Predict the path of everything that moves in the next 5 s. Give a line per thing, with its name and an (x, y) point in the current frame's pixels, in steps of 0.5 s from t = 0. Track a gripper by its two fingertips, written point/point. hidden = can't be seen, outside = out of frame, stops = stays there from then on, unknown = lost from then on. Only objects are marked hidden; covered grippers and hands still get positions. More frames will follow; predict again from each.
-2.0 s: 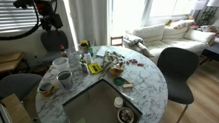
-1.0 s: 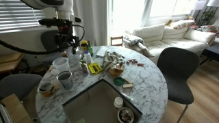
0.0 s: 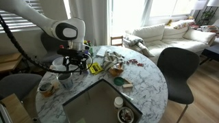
white printed plastic tub: (66, 80) (66, 80) (66, 80) (71, 79) (75, 78) (78, 76) (80, 78) (79, 80) (78, 81) (76, 80) (76, 79)
gripper: (81, 74)/(68, 72) (81, 75)/(69, 73) (80, 79)/(71, 77) (79, 82)/(76, 81) (82, 77)/(82, 77) (88, 75)/(87, 75) (89, 79)/(85, 79) (88, 84)/(77, 83) (84, 81)/(71, 80) (85, 75)/(73, 73) (85, 76)/(74, 72)

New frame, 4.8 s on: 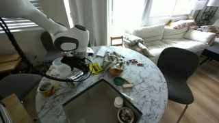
white printed plastic tub: (76, 79) (77, 80) (77, 80) (77, 75) (74, 56) (74, 49) (70, 40) (69, 36) (70, 36) (71, 39) (73, 45)
gripper: (84, 75)/(73, 71) (86, 78)/(77, 74) (86, 79)/(78, 76) (86, 74)/(77, 72) (81, 51)/(71, 52) (79, 44)/(69, 45) (74, 35)/(65, 36) (71, 29)/(62, 31) (72, 29)/(63, 30) (73, 33)/(64, 35) (75, 39)/(67, 41)

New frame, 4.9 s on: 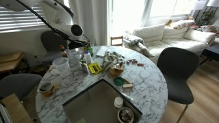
white printed plastic tub: (73, 44) (74, 47) (74, 51) (75, 54) stops
gripper: (74, 38)/(66, 40) (76, 41)/(69, 42) (76, 43)/(68, 44) (76, 43)/(69, 45) (77, 43)/(68, 45) (77, 41)/(68, 43) (74, 34)/(64, 34) (72, 34)/(62, 34) (64, 32)/(53, 31) (63, 38)/(51, 35) (64, 40)/(52, 37)

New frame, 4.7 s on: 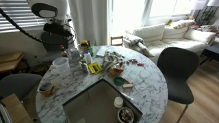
translucent plastic tub: (62, 66) (62, 66) (62, 66) (62, 67) (63, 68) (64, 69) (62, 73) (67, 75) (70, 73) (70, 74) (66, 74)
gripper: (63, 39)/(51, 36) (65, 45)/(54, 41) (67, 56)/(57, 51) (69, 62)/(60, 58) (68, 66)/(64, 64) (68, 67)/(67, 67) (65, 68)/(64, 67) (68, 68)/(68, 68) (74, 67)/(73, 67) (78, 64)/(73, 64) (78, 61)/(73, 58)

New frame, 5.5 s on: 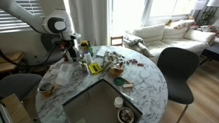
gripper: (75, 61)/(72, 57) (70, 66)/(71, 60) (67, 67)/(70, 61) (69, 68)/(75, 62) (65, 73)/(74, 67) (61, 76)/(72, 73) (59, 74)/(71, 75) (57, 75)/(69, 76) (55, 78)/(67, 80) (56, 77)/(68, 79) (59, 77)/(71, 78)

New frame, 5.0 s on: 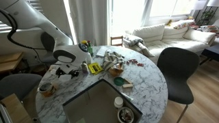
translucent plastic tub: (65, 71) (70, 70) (73, 70) (74, 71) (74, 72) (72, 71) (73, 70) (74, 65) (76, 61) (76, 55) (75, 49)
gripper: (59, 77)/(71, 78) (65, 78)/(77, 76) (70, 77)/(81, 75) (73, 78)/(83, 75) (73, 79)/(84, 75) (69, 73)/(81, 70) (72, 73)/(84, 69) (79, 65)/(88, 60) (79, 59)/(86, 53) (79, 54)/(85, 49) (77, 41)/(80, 38)

